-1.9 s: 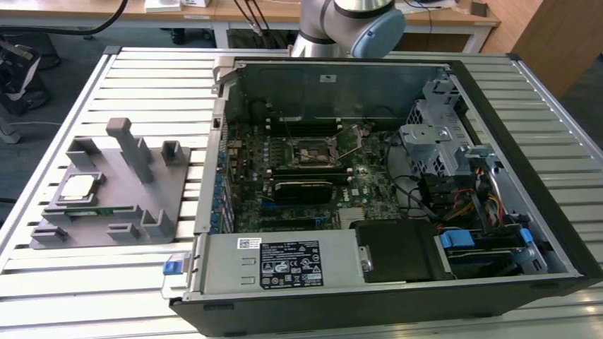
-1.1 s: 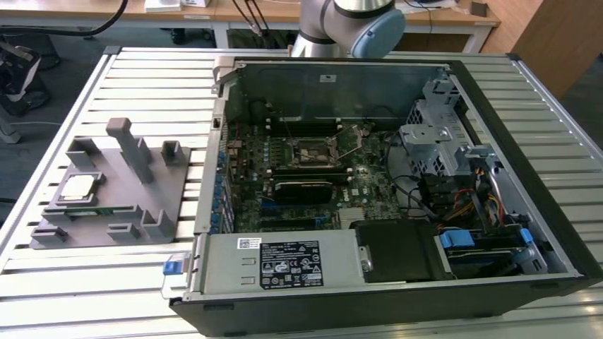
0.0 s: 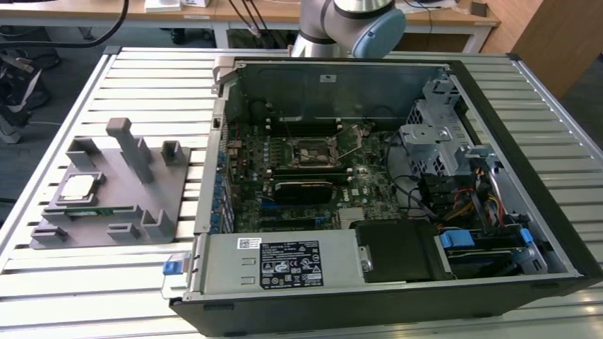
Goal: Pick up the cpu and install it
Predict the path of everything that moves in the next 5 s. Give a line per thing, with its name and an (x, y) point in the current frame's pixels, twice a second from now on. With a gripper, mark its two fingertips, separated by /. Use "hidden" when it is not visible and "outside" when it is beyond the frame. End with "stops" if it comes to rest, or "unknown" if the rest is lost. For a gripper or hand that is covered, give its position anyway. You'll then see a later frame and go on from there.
gripper: (29, 131)/(28, 131) (33, 133)/(27, 132) (42, 134)/(20, 132) (49, 133)/(13, 131) (55, 134)/(7, 131) (58, 136)/(9, 133) (59, 138)/(10, 135) (61, 139)/(12, 137) (62, 141)/(13, 138) (65, 143)/(17, 141) (68, 147)/(21, 144)

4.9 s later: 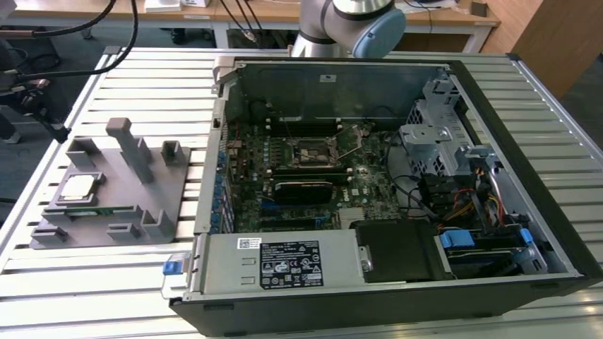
gripper: (67, 146)/(20, 143) (70, 149)/(23, 147) (72, 152)/(25, 152) (73, 155)/(26, 155) (74, 156)/(28, 156) (75, 158)/(29, 158) (76, 159)/(30, 159) (78, 161)/(32, 161) (80, 164)/(35, 164) (82, 167)/(38, 167) (84, 168)/(40, 169)

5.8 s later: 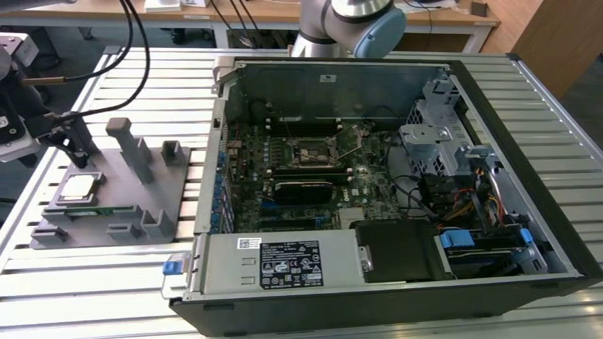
gripper: (85, 170)/(41, 170) (86, 171)/(42, 171) (87, 172)/(43, 173) (89, 174)/(45, 175) (91, 177)/(48, 178) (92, 180)/(50, 181) (93, 182)/(51, 184) (95, 185)/(53, 186) (97, 186)/(55, 188) stops

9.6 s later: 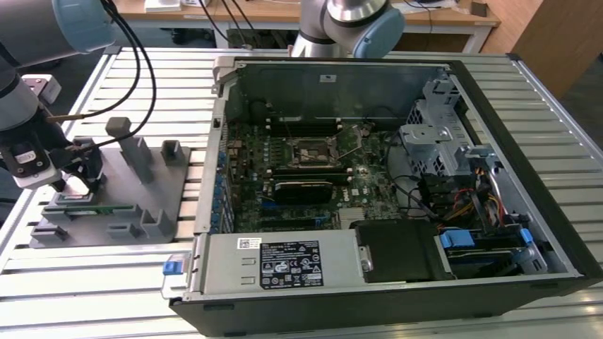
silver square CPU: (77, 187) (77, 187) (77, 186) (77, 186) (76, 186) (74, 185) (72, 182) (70, 180) (67, 178) (65, 175) (64, 174)
gripper: (97, 192)/(67, 193) (96, 192)/(67, 193) (96, 192)/(67, 192) (96, 192)/(66, 193) (95, 192)/(68, 193) (94, 191)/(68, 192) (91, 188)/(65, 189) (89, 186)/(62, 186) (87, 183)/(60, 184) stops

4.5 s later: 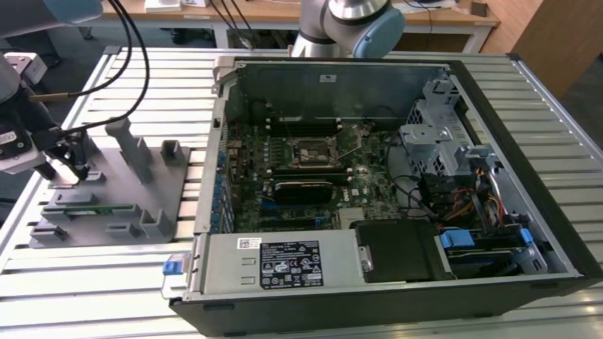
silver square CPU: (65, 175) (64, 174) (62, 172) (61, 171) (59, 169) (58, 167) (56, 164) (55, 162) (53, 160) (51, 158) (49, 156)
gripper: (86, 181)/(58, 182) (85, 181)/(58, 181) (83, 179)/(56, 180) (82, 177)/(54, 178) (81, 176)/(53, 176) (80, 174)/(52, 175) (78, 172)/(50, 173) (76, 169)/(48, 170) (74, 167)/(46, 168) (73, 165)/(44, 166) (71, 163)/(42, 163)

